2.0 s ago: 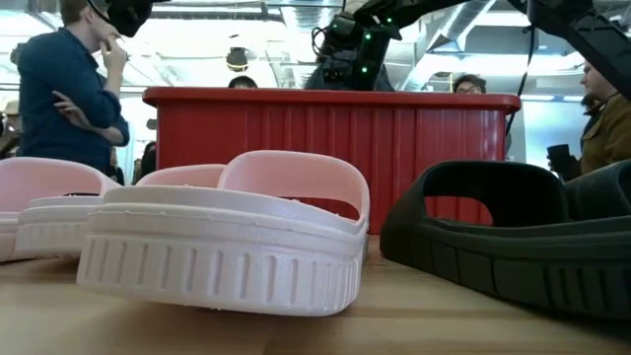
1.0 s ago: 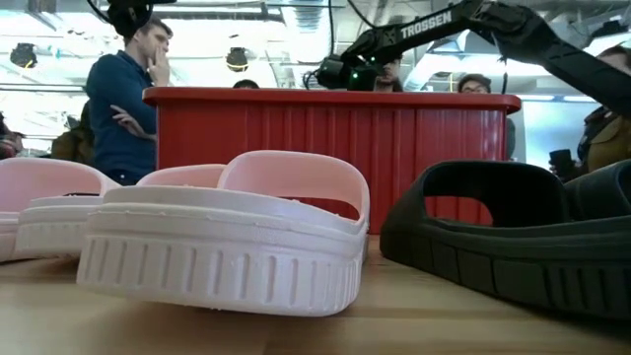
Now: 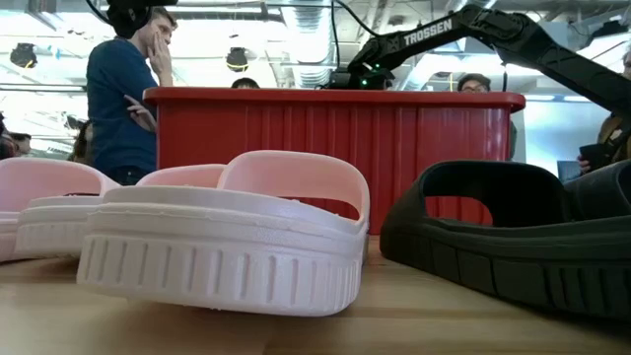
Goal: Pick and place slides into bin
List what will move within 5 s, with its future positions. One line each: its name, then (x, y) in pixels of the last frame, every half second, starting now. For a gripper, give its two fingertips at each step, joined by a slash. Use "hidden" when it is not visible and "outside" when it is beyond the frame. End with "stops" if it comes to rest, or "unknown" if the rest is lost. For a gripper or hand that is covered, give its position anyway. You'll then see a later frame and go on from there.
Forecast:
robot's left gripper: (177, 1)/(177, 1) (175, 3)/(175, 3) (173, 8)/(173, 8) (172, 6)/(172, 6) (171, 4)/(171, 4) (171, 4)/(171, 4) (171, 4)/(171, 4) (171, 4)/(171, 4) (170, 2)/(170, 2) outside outside
robot's right gripper: (364, 169)/(364, 169) (363, 169)/(363, 169) (362, 170)/(362, 169) (361, 171)/(363, 168) (335, 164)/(337, 163) (322, 163)/(324, 164) (330, 165)/(331, 166) (329, 96)/(331, 98) (367, 21)/(368, 26) outside outside

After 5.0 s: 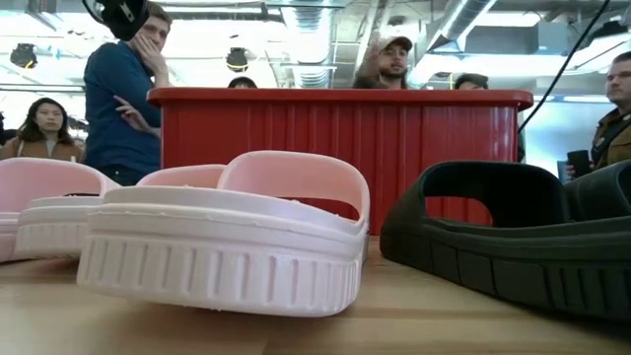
robot's left gripper: outside outside (137, 8)/(137, 8) (131, 2)/(131, 2) (119, 2)/(119, 2) (119, 2)/(119, 2) (120, 3)/(120, 3) (124, 4)/(124, 4) stops
robot's right gripper: outside outside outside outside outside (354, 21)/(355, 44) outside/(610, 95) outside outside outside outside

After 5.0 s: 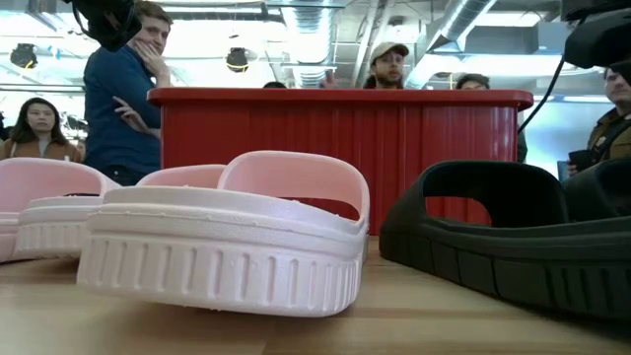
black slide sandal: (619, 213) (611, 198) (597, 153) (583, 101) (532, 56) (457, 30) (395, 13) (377, 6) (387, 8) (411, 19) (420, 46)
robot's left gripper: (128, 3)/(128, 3) (129, 4)/(129, 4) (135, 3)/(135, 3) (136, 2)/(136, 2) (136, 3)/(136, 3) (136, 3)/(136, 3) (136, 4)/(136, 4) (137, 5)/(137, 5) (138, 8)/(138, 8) (142, 9)/(142, 9) outside
robot's right gripper: outside outside outside outside outside outside outside outside outside (430, 0)/(430, 0) (433, 44)/(433, 44)

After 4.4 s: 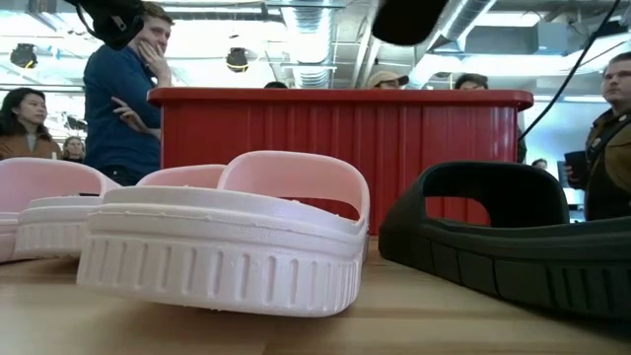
black slide sandal: (409, 14) (418, 41) (427, 68) (436, 95) hidden hidden hidden hidden hidden hidden hidden
robot's left gripper: (141, 10)/(141, 10) outside outside (169, 4)/(169, 4) (170, 5)/(170, 5) (172, 8)/(172, 8) (175, 14)/(175, 14) (180, 23)/(180, 23) (181, 22)/(181, 22) (183, 16)/(183, 16) (183, 16)/(183, 16)
robot's right gripper: outside (436, 35)/(436, 35) (421, 80)/(421, 80) (417, 116)/(417, 116) (409, 146)/(409, 146) (407, 145)/(407, 145) (403, 161)/(403, 161) (401, 164)/(401, 164) (407, 169)/(407, 167) (407, 171)/(406, 168) (403, 158)/(401, 154)

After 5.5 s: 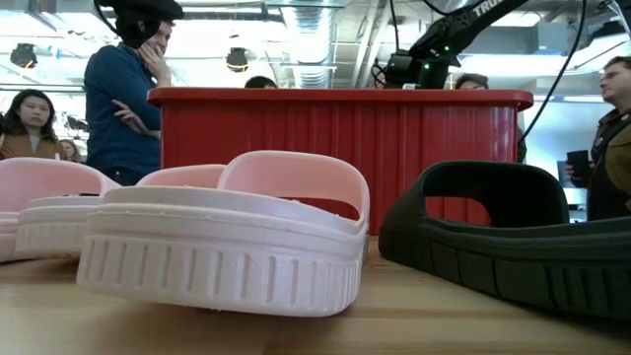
robot's left gripper: (182, 14)/(182, 14) (182, 14)/(182, 14) (183, 12)/(183, 12) (183, 9)/(183, 9) (182, 7)/(182, 7) (179, 4)/(179, 4) (177, 2)/(177, 2) (175, 0)/(175, 0) stops
robot's right gripper: (408, 160)/(405, 156) (410, 154)/(407, 151) (416, 110)/(414, 109) (433, 35)/(430, 40) outside/(442, 5) outside/(456, 12) (510, 7)/(486, 29) (508, 110)/(472, 121) (481, 145)/(459, 143) (489, 169)/(464, 161) (469, 181)/(450, 171)

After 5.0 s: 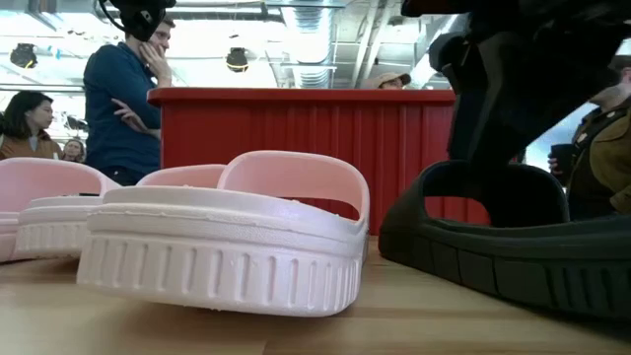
black slide sandal: (515, 239) (513, 239) (519, 233) (525, 220) (531, 175) (528, 114) (510, 80) (478, 59) (434, 39) (395, 29) (381, 27)
robot's right gripper: (469, 181)/(450, 171) (456, 180)/(445, 173) (464, 212)/(456, 202) (475, 200)/(474, 200) (474, 161)/(474, 160) (489, 106)/(489, 106) (488, 76)/(488, 76) (464, 13)/(464, 13) outside outside outside

